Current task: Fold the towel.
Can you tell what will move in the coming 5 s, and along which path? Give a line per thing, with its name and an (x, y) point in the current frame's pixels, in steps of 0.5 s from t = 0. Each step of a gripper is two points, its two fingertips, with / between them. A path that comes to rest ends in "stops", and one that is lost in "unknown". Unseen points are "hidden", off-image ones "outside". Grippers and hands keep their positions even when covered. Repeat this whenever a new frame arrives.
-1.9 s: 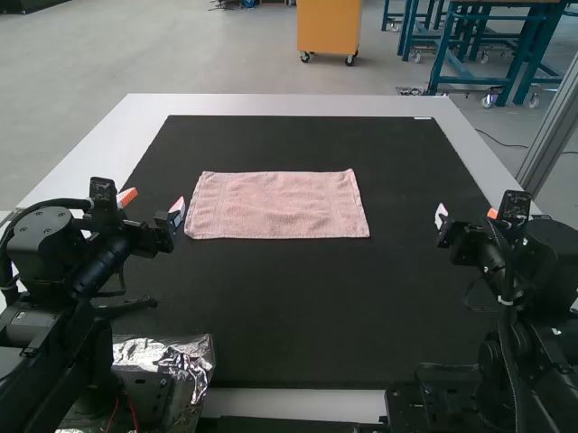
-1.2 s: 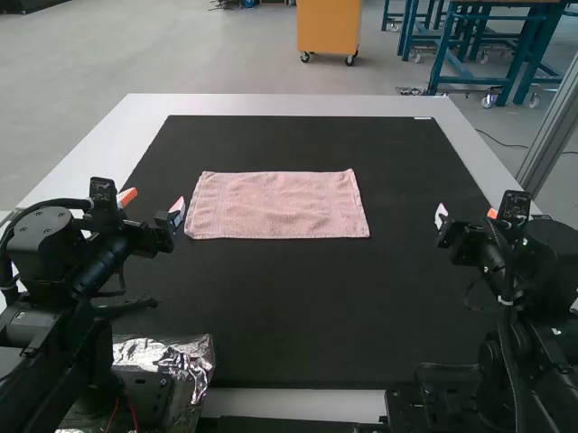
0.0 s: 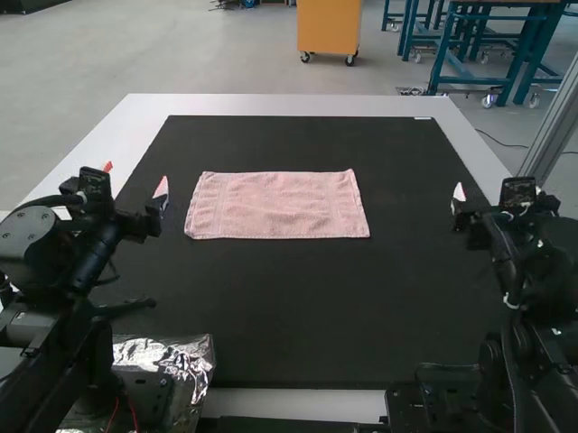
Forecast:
robot's left gripper: (111, 170)/(162, 181) (69, 138)/(133, 146) (123, 152)/(170, 152) (154, 190)/(194, 191) (161, 182)/(199, 182) (168, 184)/(204, 184) (173, 179)/(207, 179) (176, 181)/(210, 180) (179, 191)/(211, 191) (191, 190)/(207, 190) (200, 188)/(200, 188)
robot's right gripper: (462, 185)/(522, 177) (478, 147)/(547, 131) (447, 137)/(496, 135) (385, 180)/(422, 175) (372, 170)/(406, 162) (364, 182)/(395, 174) (356, 179)/(385, 172) (348, 178)/(376, 171) (346, 187)/(373, 180) (350, 187)/(366, 183) (354, 185)/(354, 185)

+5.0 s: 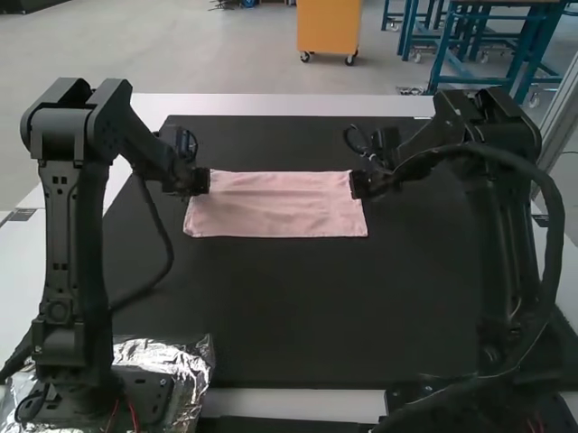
pink towel: (276, 204) (274, 207) (272, 211) (272, 216) (272, 221) (271, 221) (271, 221) (298, 215) (294, 212) (274, 213) (267, 215)
robot's left gripper: (200, 188)/(200, 188) (193, 182)/(193, 182) (188, 190)/(188, 190) (183, 202)/(183, 202) (163, 217)/(197, 215) (153, 205)/(190, 200) (153, 199)/(189, 194) (152, 195)/(189, 190) (151, 187)/(188, 182) (140, 191)/(178, 185) (140, 200)/(178, 194)
robot's right gripper: (354, 185)/(354, 185) (354, 175)/(354, 175) (357, 188)/(357, 188) (361, 200)/(361, 200) (347, 223)/(376, 218) (346, 214)/(376, 208) (341, 220)/(366, 215) (377, 210)/(377, 210) (333, 181)/(333, 181) (269, 193)/(269, 193) (234, 208)/(245, 204)

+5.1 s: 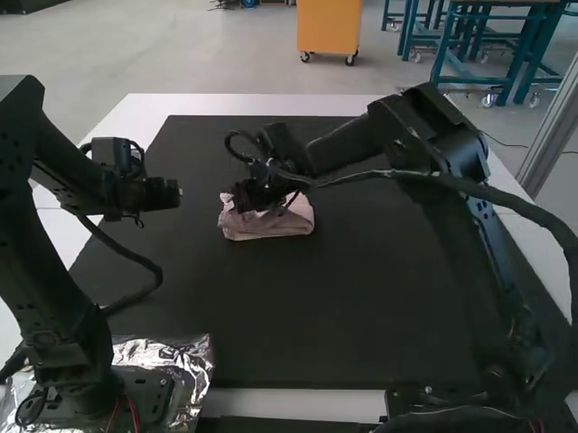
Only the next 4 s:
robot's left gripper: (139, 199)/(177, 192) (138, 196)/(176, 190) (120, 192)/(161, 186) (125, 171)/(167, 167) (116, 139)/(161, 136) (85, 75)/(140, 74) (7, 5)/(86, 7) outside/(10, 14) (45, 110)/(117, 116)
robot's right gripper: (227, 206)/(246, 200) (239, 138)/(240, 138) (266, 198)/(266, 198) (263, 208)/(263, 208) (265, 205)/(265, 205) (323, 29)/(361, 30) (499, 0)/outside outside (516, 117)/outside

